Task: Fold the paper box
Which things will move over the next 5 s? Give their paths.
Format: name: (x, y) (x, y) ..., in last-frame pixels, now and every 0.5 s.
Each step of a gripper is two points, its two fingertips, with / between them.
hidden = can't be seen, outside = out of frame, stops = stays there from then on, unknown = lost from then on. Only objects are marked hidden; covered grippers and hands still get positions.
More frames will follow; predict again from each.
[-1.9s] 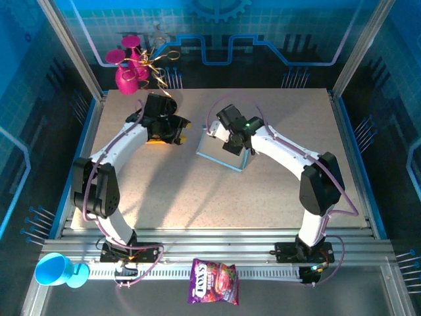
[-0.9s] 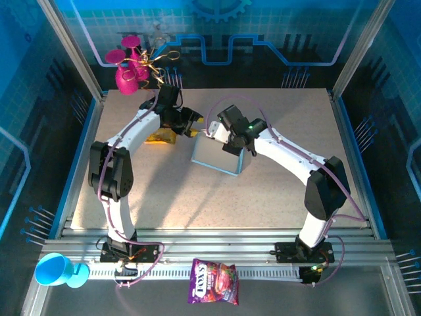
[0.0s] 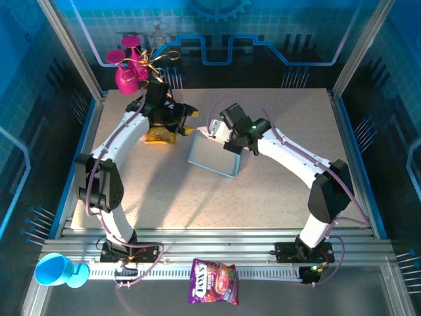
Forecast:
robot's left gripper: (193, 128)/(198, 117) (194, 115)/(198, 103) (198, 125)/(203, 114) (201, 130)/(206, 119) (202, 132)/(206, 123) (203, 138)/(207, 128) (190, 131)/(195, 119) (194, 128)/(200, 117) (198, 127)/(203, 117) (201, 133)/(205, 123) (201, 138)/(204, 129)

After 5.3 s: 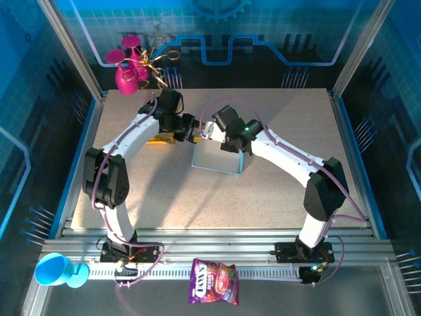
robot's left gripper: (201, 138)/(204, 131) (202, 137)/(204, 131) (189, 131)/(192, 119) (196, 131)/(198, 125) (199, 137)/(201, 132) (187, 150)/(192, 138) (196, 145)/(200, 132) (198, 150)/(199, 143) (198, 145)/(198, 145) stops
robot's right gripper: (230, 136)/(230, 136) (230, 137)/(230, 136) (229, 137)/(229, 137) (228, 136)/(229, 136) (228, 139)/(228, 138) (221, 145)/(221, 144) (221, 145)/(221, 145) (221, 146)/(221, 146) (219, 143)/(227, 127) (257, 124)/(269, 127) (238, 137)/(247, 144)

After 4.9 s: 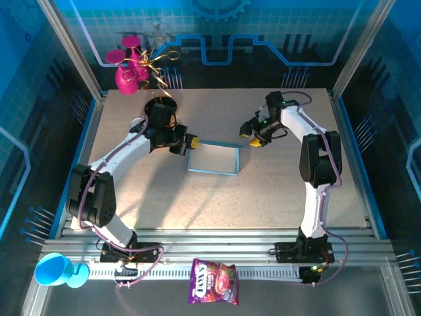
light blue paper box: (214, 157) (214, 157) (214, 157) (214, 158) (214, 158) (215, 158) (218, 154) (220, 149) (220, 151) (219, 154) (218, 155)
robot's left gripper: (198, 143)/(198, 143) (198, 143)/(198, 142) (198, 143)/(198, 142) (198, 143)/(198, 142) (198, 142)/(199, 142) (199, 143)/(199, 142) (199, 143)/(199, 143) (199, 142)/(199, 142) (199, 144)/(199, 144) (200, 152)/(200, 152) (197, 164)/(199, 158)
robot's right gripper: (240, 137)/(249, 144) (237, 143)/(245, 150) (239, 142)/(247, 148) (236, 139)/(244, 145) (235, 143)/(243, 150) (235, 144)/(240, 149) (236, 143)/(240, 147) (238, 137)/(241, 140) (239, 140)/(242, 143) (239, 147)/(245, 151) (242, 153)/(249, 156)

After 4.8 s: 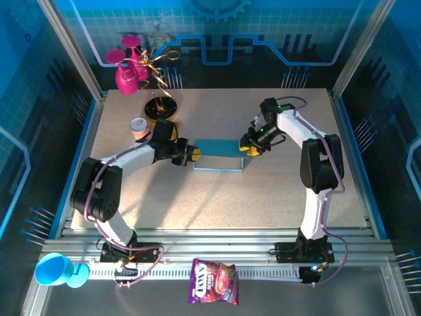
robot's left gripper: (199, 156)/(200, 154) (194, 172)/(198, 163) (192, 176)/(196, 166) (192, 179)/(196, 169) (185, 169)/(191, 157) (188, 158)/(195, 151) (190, 160)/(194, 156) (191, 159)/(191, 158) (190, 161)/(190, 160) (190, 161)/(190, 160) (182, 156)/(189, 147)
robot's right gripper: (241, 150)/(247, 154) (243, 155)/(250, 158) (242, 161)/(249, 165) (242, 156)/(249, 162) (241, 152)/(249, 158) (238, 153)/(246, 160) (237, 152)/(245, 160) (239, 151)/(247, 159) (236, 146)/(243, 154) (225, 148)/(230, 155) (226, 150)/(227, 155)

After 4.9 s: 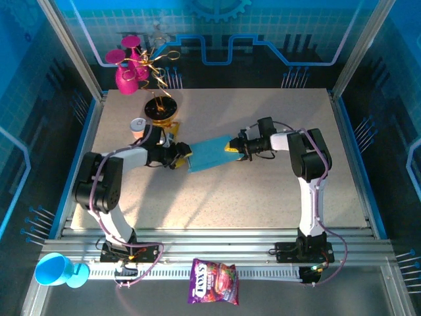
light blue paper box: (211, 153) (216, 141) (217, 140) (216, 142) (213, 146) (209, 149) (203, 158) (198, 166) (196, 164) stops
robot's left gripper: (185, 161)/(192, 153) (176, 151)/(181, 137) (187, 150)/(190, 135) (192, 149)/(193, 134) (200, 146)/(200, 139) (199, 150)/(199, 144) (184, 167)/(184, 161) (180, 173)/(180, 167) (179, 172)/(178, 167) stops
robot's right gripper: (225, 150)/(227, 155) (230, 140)/(230, 145) (231, 137)/(231, 143) (231, 140)/(232, 146) (230, 141)/(230, 147) (230, 139)/(232, 150) (253, 123)/(260, 131) (234, 158)/(239, 154) (227, 152)/(231, 148) (224, 152)/(228, 149) (224, 150)/(226, 149)

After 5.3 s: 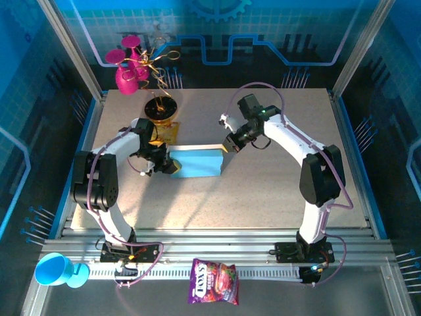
robot's left gripper: (179, 170)/(179, 165) (179, 170)/(179, 165) (179, 171)/(178, 166) (179, 172)/(178, 167) (179, 172)/(179, 167) (176, 180)/(173, 166) (166, 178)/(164, 158) (150, 154)/(155, 151) (159, 154)/(165, 154) (162, 155)/(168, 156) (164, 154)/(167, 154)

